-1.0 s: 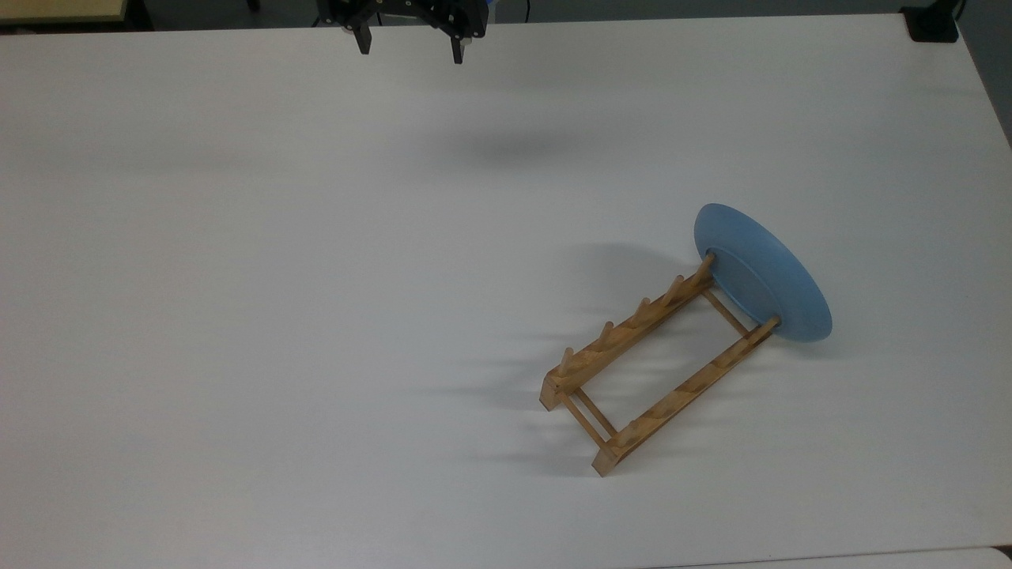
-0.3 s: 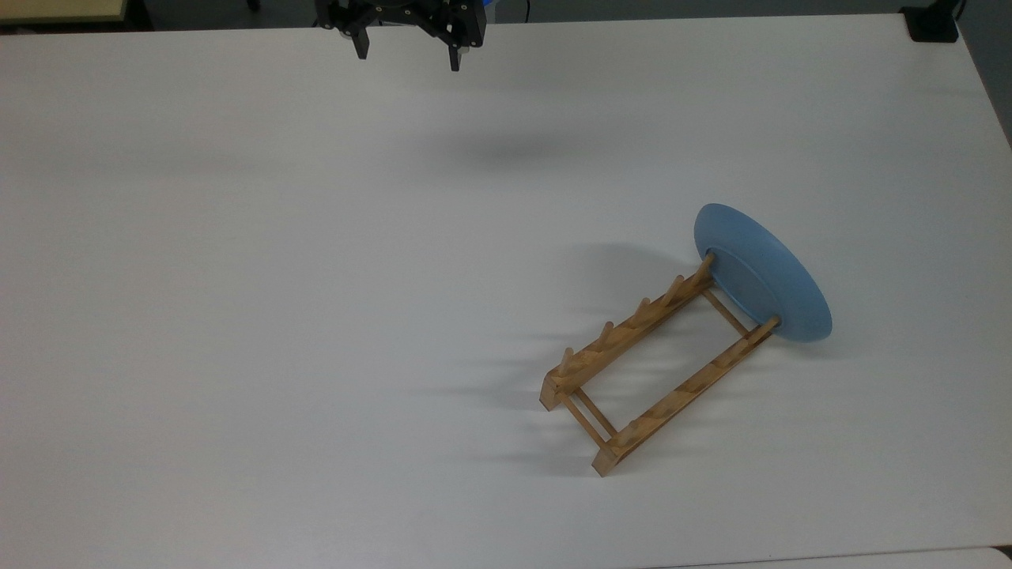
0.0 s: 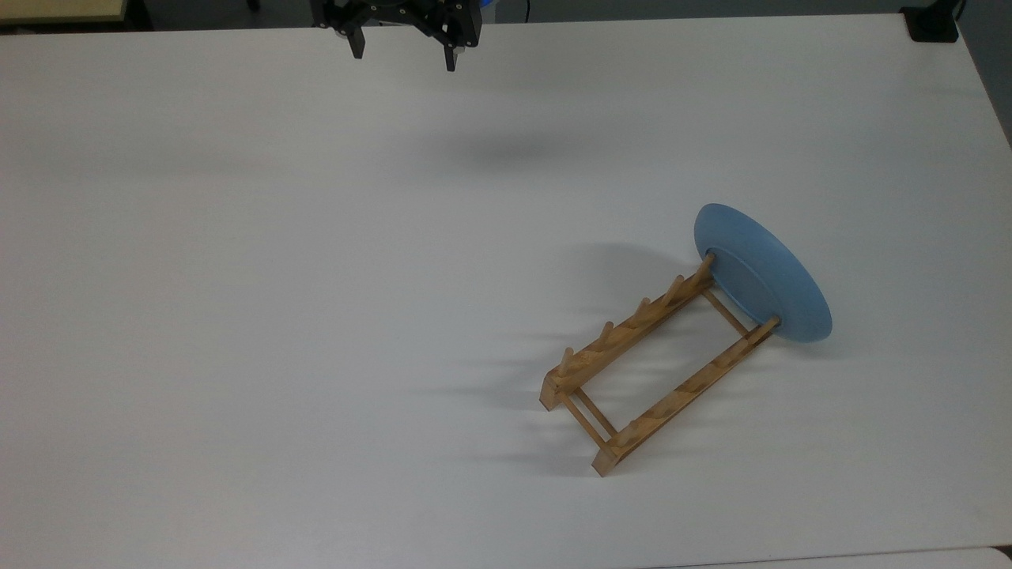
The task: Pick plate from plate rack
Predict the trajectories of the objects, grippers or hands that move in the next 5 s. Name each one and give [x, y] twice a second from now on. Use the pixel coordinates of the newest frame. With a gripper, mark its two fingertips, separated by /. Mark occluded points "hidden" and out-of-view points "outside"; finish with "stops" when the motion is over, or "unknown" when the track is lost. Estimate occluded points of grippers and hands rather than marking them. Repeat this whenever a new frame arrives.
gripper: [363, 53]/[447, 64] [376, 85]/[462, 93] [490, 108]/[581, 107] [653, 154]/[723, 152] [721, 182]/[768, 185] [742, 191]/[779, 193] [734, 210]/[763, 214] [732, 230]/[754, 236] [742, 233]/[750, 235] [747, 232]/[751, 233] [749, 224]/[753, 225]

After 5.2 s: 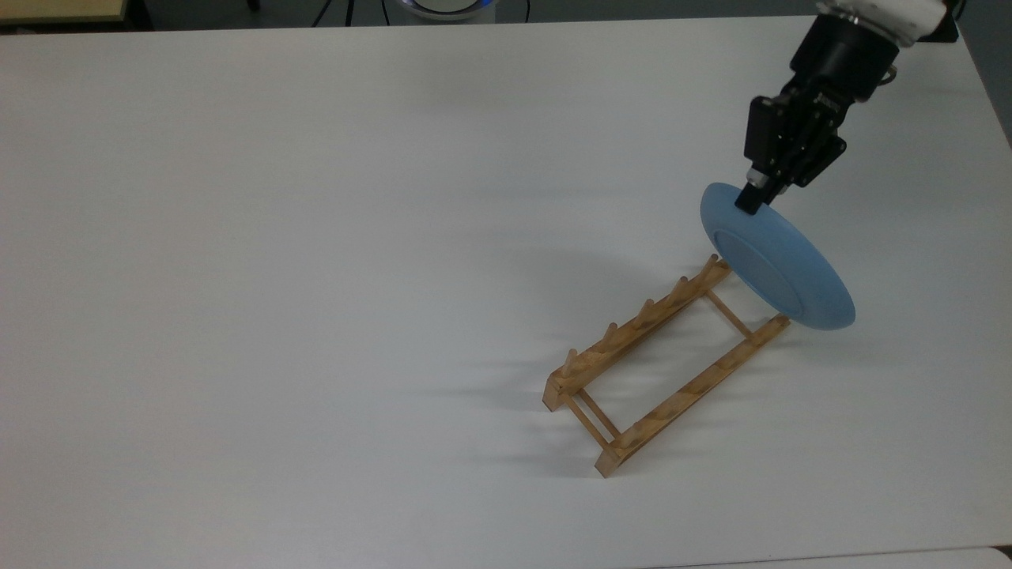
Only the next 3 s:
blue plate: [778, 256] [740, 219] [566, 169] [487, 181] [439, 203] [424, 205] [424, 205]
gripper: [747, 210]/[751, 211] [687, 168]/[694, 169] [470, 158]/[477, 157] [368, 166]/[373, 165] [366, 214]/[370, 213] [319, 204]/[355, 199] [337, 107]/[415, 106]

